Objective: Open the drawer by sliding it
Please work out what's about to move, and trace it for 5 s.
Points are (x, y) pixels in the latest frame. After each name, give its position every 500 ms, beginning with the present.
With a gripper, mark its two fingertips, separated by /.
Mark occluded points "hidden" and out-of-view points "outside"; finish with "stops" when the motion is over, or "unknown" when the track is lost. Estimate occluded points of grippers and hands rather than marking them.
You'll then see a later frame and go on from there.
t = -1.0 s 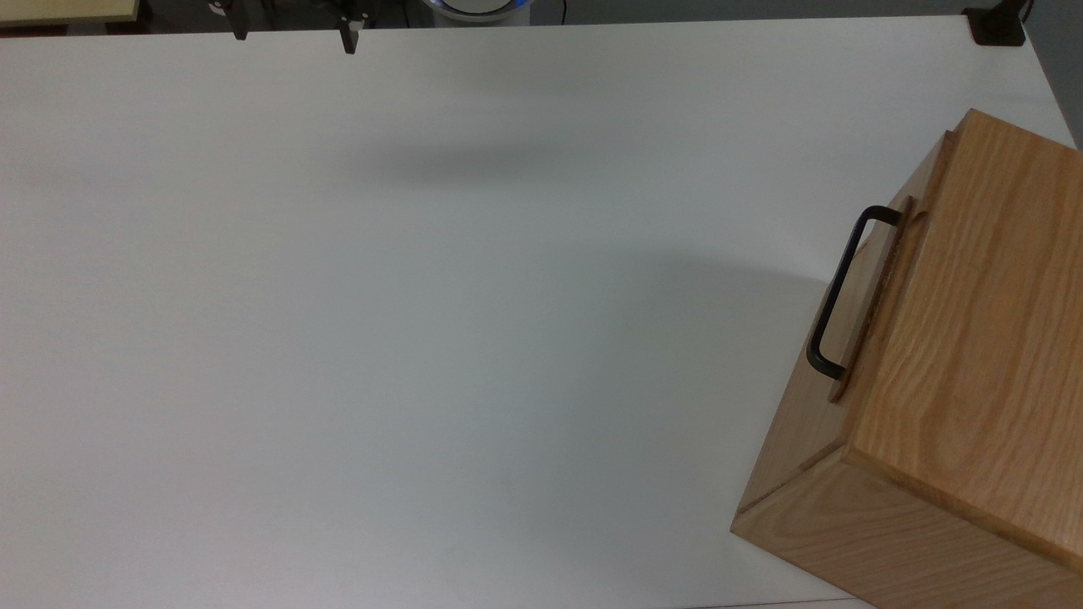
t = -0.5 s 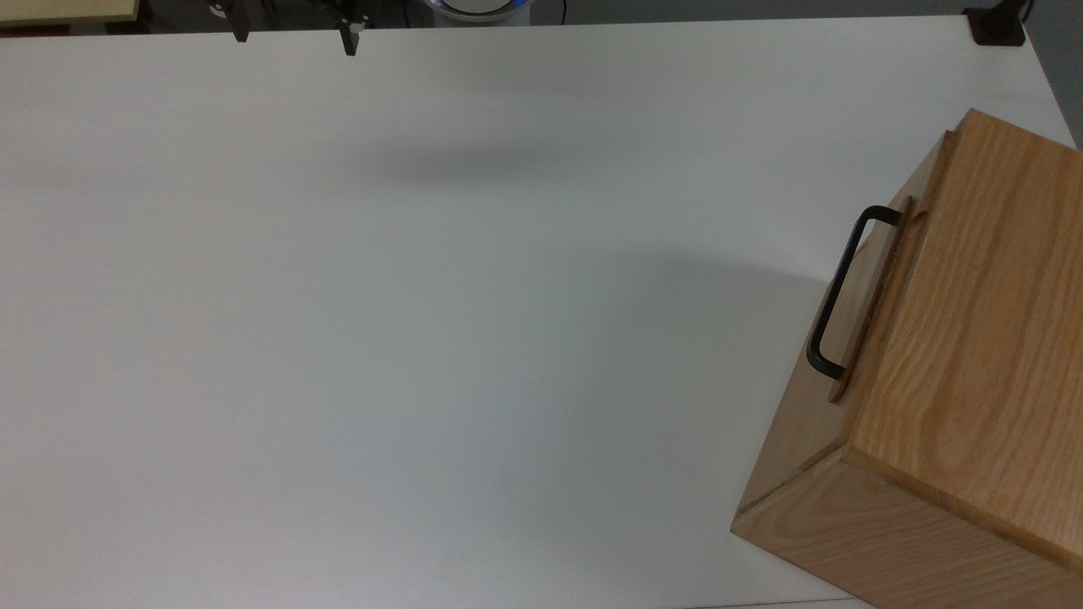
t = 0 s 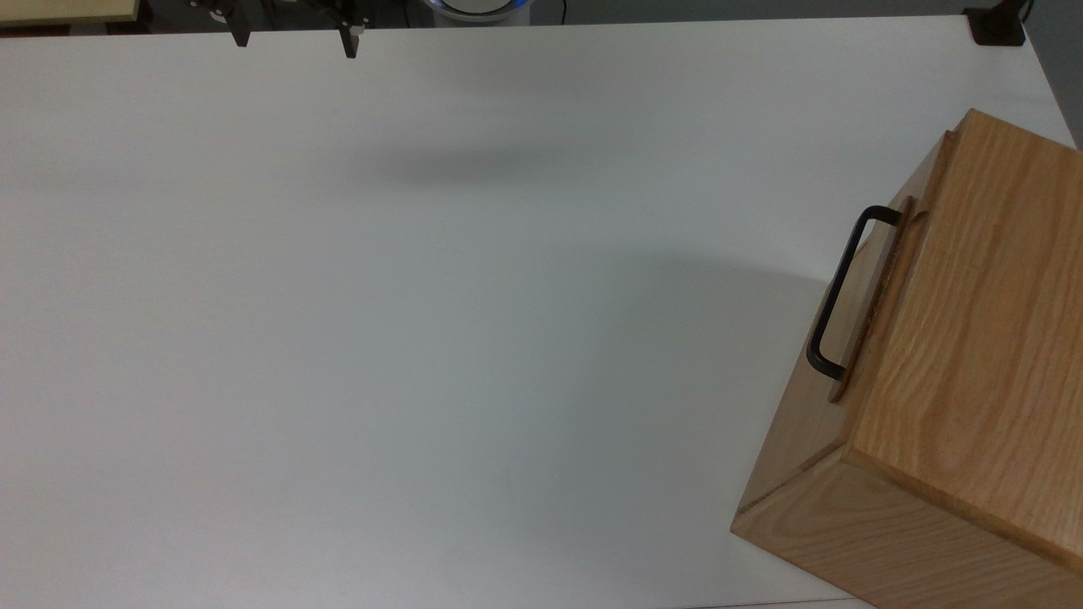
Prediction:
wooden drawer with black handle: (1020, 362) (1020, 362) (1020, 362) (1020, 362) (1020, 362) (1020, 362) (1020, 362) (1020, 362) (1013, 359) (987, 353) (847, 302)
black two-finger gripper: (242, 44)/(350, 56) (251, 51)/(358, 57) (284, 53)/(390, 49) (361, 60)/(466, 50) (496, 123)/(601, 118) (654, 209)/(755, 202) (758, 267)/(851, 254) (790, 281)/(875, 281) (829, 284)/(850, 285) (805, 283)/(818, 285) (664, 224)/(678, 226)

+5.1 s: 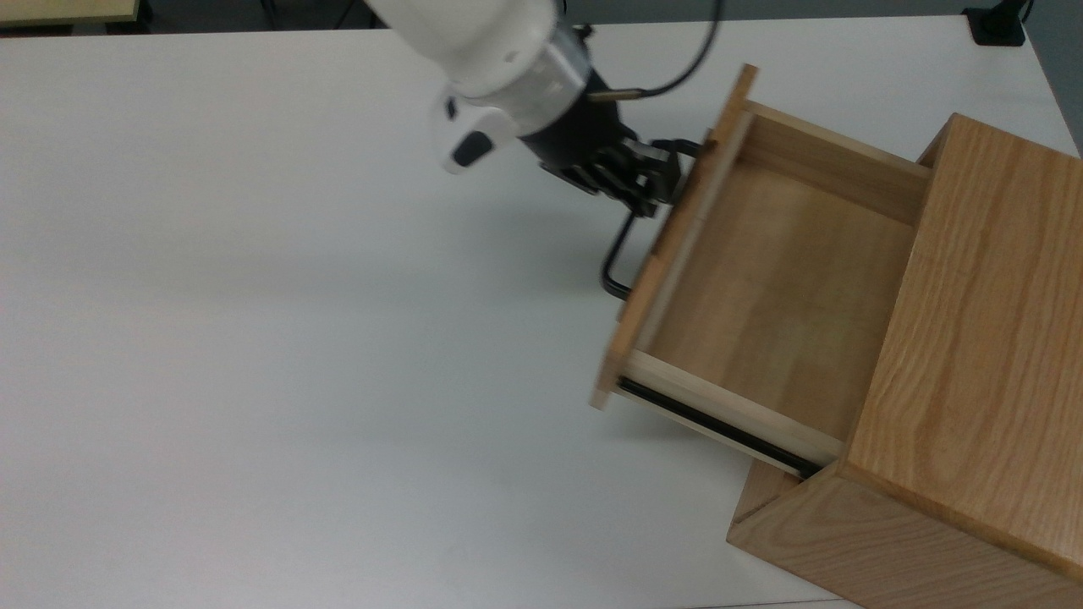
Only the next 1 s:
wooden drawer with black handle: (822, 293) (757, 269) (741, 264)
black two-finger gripper: (640, 213)/(653, 215) (567, 168)/(593, 171) (440, 113)/(515, 122)

